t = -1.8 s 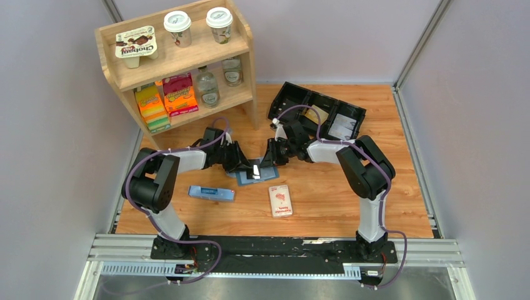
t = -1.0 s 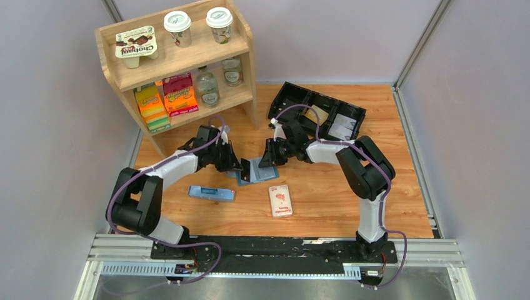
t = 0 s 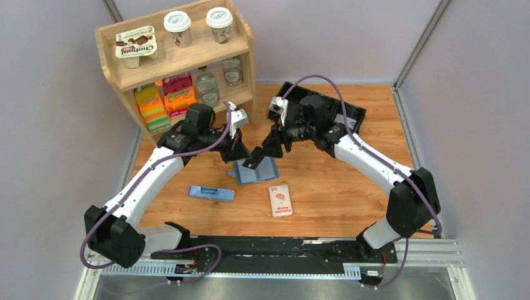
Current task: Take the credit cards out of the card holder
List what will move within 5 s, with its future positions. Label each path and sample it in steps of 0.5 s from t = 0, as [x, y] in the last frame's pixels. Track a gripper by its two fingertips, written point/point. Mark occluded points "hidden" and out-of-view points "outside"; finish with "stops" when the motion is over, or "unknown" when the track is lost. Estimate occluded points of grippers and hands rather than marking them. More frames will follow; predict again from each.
first black credit card: [255, 157] [271, 139] [286, 121] hidden hidden hidden hidden hidden hidden hidden hidden
robot's left gripper: [251, 156]/[251, 156] [250, 150]/[251, 151] [220, 142]/[230, 143] [214, 149]/[231, 150] [217, 153]/[234, 153] [223, 158]/[238, 158] [232, 162]/[244, 161] [240, 170]/[248, 169] stops
robot's right gripper: [258, 154]/[262, 145] [261, 152]/[261, 152] [286, 122]/[286, 122] [289, 102]/[289, 102] [282, 105]/[284, 105] [287, 104]/[298, 107] [266, 148]/[276, 148] [264, 163]/[272, 162] [264, 169]/[271, 168] [262, 170]/[269, 168] [259, 168]/[266, 166]

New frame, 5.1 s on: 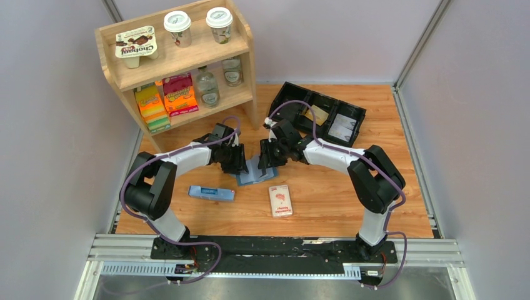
robot's left gripper: [241, 173]/[248, 172] [242, 173]/[249, 172] [242, 173]/[250, 172] [242, 173]/[250, 172] [242, 173]/[250, 172] [242, 173]/[250, 172] [242, 173]/[250, 172] [242, 173]/[250, 172] [240, 174]/[248, 173] [229, 169]/[238, 167] [233, 166]/[241, 164]
robot's right gripper: [258, 167]/[265, 166] [257, 163]/[259, 163] [259, 164]/[268, 164] [261, 158]/[272, 156] [258, 163]/[268, 161] [258, 163]/[267, 161] [259, 164]/[268, 161] [256, 165]/[265, 163] [246, 169]/[254, 168] [237, 166]/[245, 166] [243, 148]/[253, 146]

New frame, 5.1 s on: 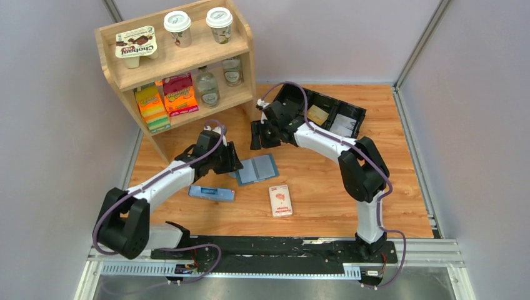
robot's right gripper: [252, 148]/[263, 146] [259, 161]/[270, 159] [257, 165]/[268, 162] [259, 165]/[270, 162] [259, 166]/[270, 163] [258, 168]/[268, 165] [251, 169]/[263, 165] [246, 170]/[259, 167] [247, 165]/[255, 165] [248, 165]/[255, 165] [260, 167]/[263, 167]

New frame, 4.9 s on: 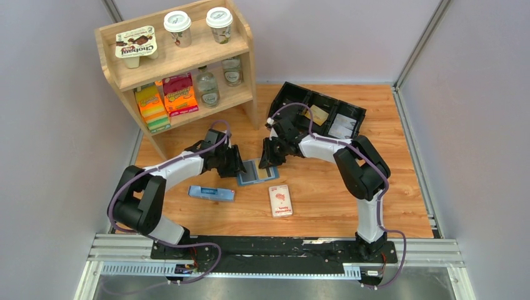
robot's left gripper: [237, 175]/[246, 172] [239, 174]/[250, 170] [240, 171]/[249, 167] [240, 165]/[249, 163] [238, 167]/[249, 164] [240, 166]/[249, 164] [244, 162]/[251, 161] [247, 163]/[254, 161] [248, 163]/[255, 161] [251, 162]/[254, 161] [255, 162]/[256, 162]

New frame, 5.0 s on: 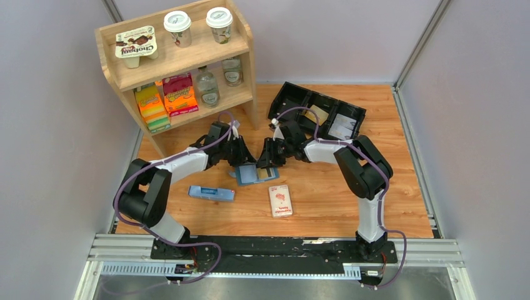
robot's left gripper: [255, 162]/[256, 162] [258, 160]/[259, 160] [255, 162]/[255, 162] [253, 170]/[253, 170] [253, 169]/[253, 169] [252, 167]/[255, 165] [246, 171]/[248, 170] [239, 175]/[241, 175] [240, 176]/[242, 175] [242, 175]/[244, 175] [242, 171]/[244, 171]
robot's right gripper: [257, 166]/[262, 166] [259, 165]/[263, 166] [259, 164]/[264, 165] [263, 160]/[270, 162] [263, 158]/[269, 159] [264, 158]/[270, 159] [262, 162]/[269, 162] [261, 163]/[268, 163] [257, 165]/[263, 165] [250, 168]/[256, 169] [243, 166]/[249, 167]

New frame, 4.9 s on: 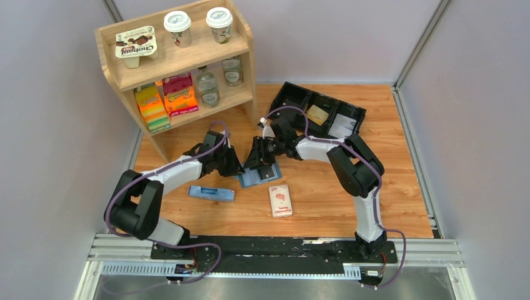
robot's left gripper: [243, 172]/[244, 172] [239, 169]/[241, 168] [239, 171]/[241, 170] [238, 176]/[240, 175] [238, 178]/[240, 177] [240, 179]/[242, 178] [241, 176]/[243, 176] [234, 169]/[236, 169] [236, 162]/[241, 160] [249, 166]/[255, 164] [251, 170]/[256, 167]
robot's right gripper: [244, 166]/[249, 168] [239, 157]/[246, 157] [261, 160]/[271, 159] [260, 168]/[272, 167] [261, 170]/[273, 168] [256, 171]/[267, 169] [245, 172]/[255, 170] [238, 173]/[248, 172] [258, 156]/[264, 155] [268, 162]/[270, 162] [266, 166]/[267, 166]

